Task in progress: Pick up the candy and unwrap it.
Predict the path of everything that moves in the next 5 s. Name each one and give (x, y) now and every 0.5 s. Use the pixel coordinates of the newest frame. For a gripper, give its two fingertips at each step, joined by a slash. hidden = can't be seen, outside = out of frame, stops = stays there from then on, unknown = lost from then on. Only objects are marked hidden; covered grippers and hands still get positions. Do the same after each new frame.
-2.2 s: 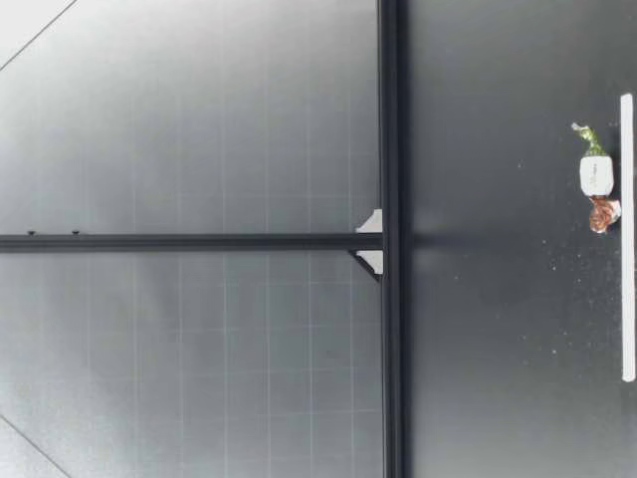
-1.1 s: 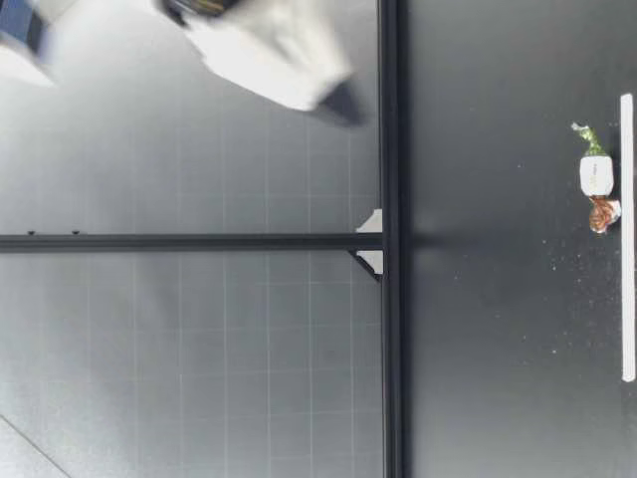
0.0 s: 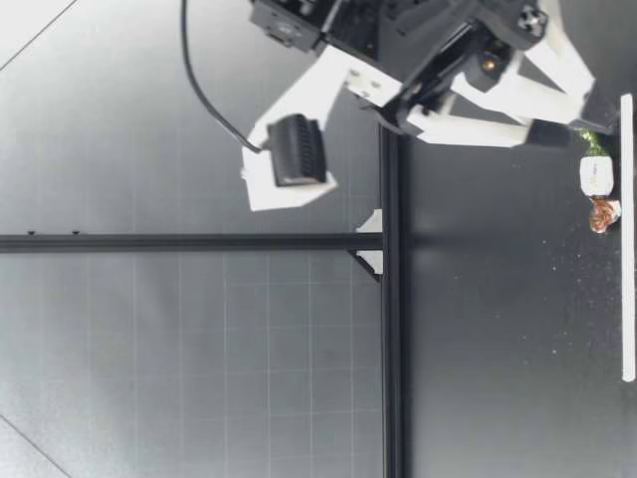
green, white and red wrapped candy: (596, 177) (580, 177) (454, 214) (283, 271) (229, 299) (223, 302) (224, 303) (216, 303) (224, 302) (239, 299) (237, 298)
robot's left gripper: outside outside outside (194, 443)/outside (209, 375)/(228, 405) (214, 356)/(234, 384) (223, 361)/(224, 362) (235, 388)/(235, 388) (226, 383)/(226, 383) (241, 354)/(241, 354) (245, 387)/(245, 387)
robot's right gripper: (597, 110)/(534, 135) (579, 117)/(572, 120) (412, 152)/(411, 153) (263, 215)/(262, 215) (227, 235)/(227, 235) (219, 240)/(219, 240) (219, 240)/(219, 240) (233, 216)/(233, 216) (216, 212)/(216, 212) (231, 235)/(231, 235) (237, 205)/(237, 205)

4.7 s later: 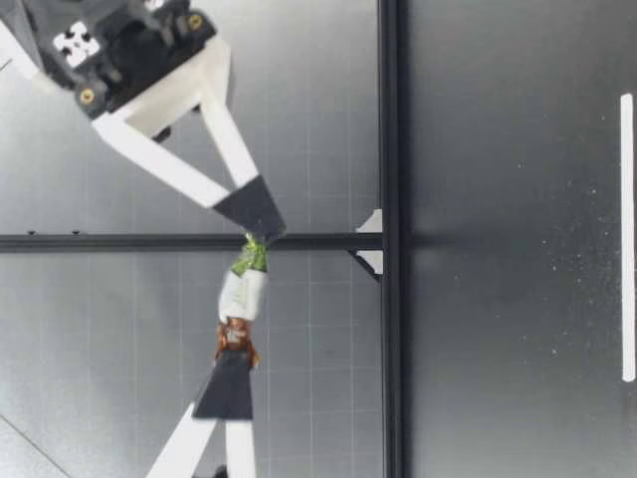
green, white and red wrapped candy: (242, 298) (234, 298) (239, 296) (244, 294) (230, 296) (207, 301) (210, 319) (233, 323) (267, 321) (285, 315) (287, 309)
robot's left gripper: (240, 378)/(240, 378) (248, 385)/(248, 385) (258, 363)/(258, 363) (251, 367)/(251, 367) (221, 373)/(221, 373) (203, 377)/(203, 377) (199, 379)/(199, 379) (227, 391)/(227, 391) (250, 380)/(282, 419) (281, 346)/(284, 370) (291, 331)/(294, 344)
robot's right gripper: (247, 214)/(247, 214) (228, 212)/(229, 212) (237, 227)/(237, 227) (265, 210)/(267, 213) (57, 251)/(132, 249) (116, 285)/(181, 276) (168, 282)/(189, 278) (188, 282)/(188, 282) (209, 292)/(209, 292) (229, 286)/(229, 286) (214, 295)/(214, 295)

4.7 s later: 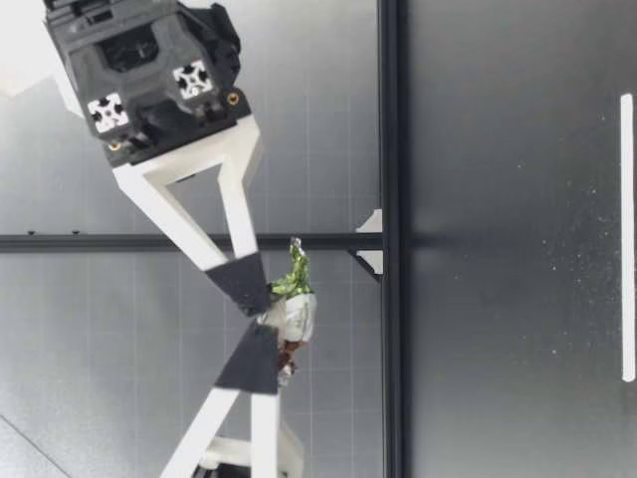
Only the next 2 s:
green, white and red wrapped candy: (291, 313) (285, 307) (280, 302) (280, 288) (281, 274)
robot's left gripper: (270, 334)/(271, 355) (303, 338)/(307, 344) (316, 343)/(330, 366) (285, 319)/(292, 335) (334, 313)/(348, 323)
robot's right gripper: (232, 285)/(232, 285) (195, 292)/(195, 292) (221, 272)/(221, 272) (243, 277)/(243, 277) (229, 265)/(229, 265)

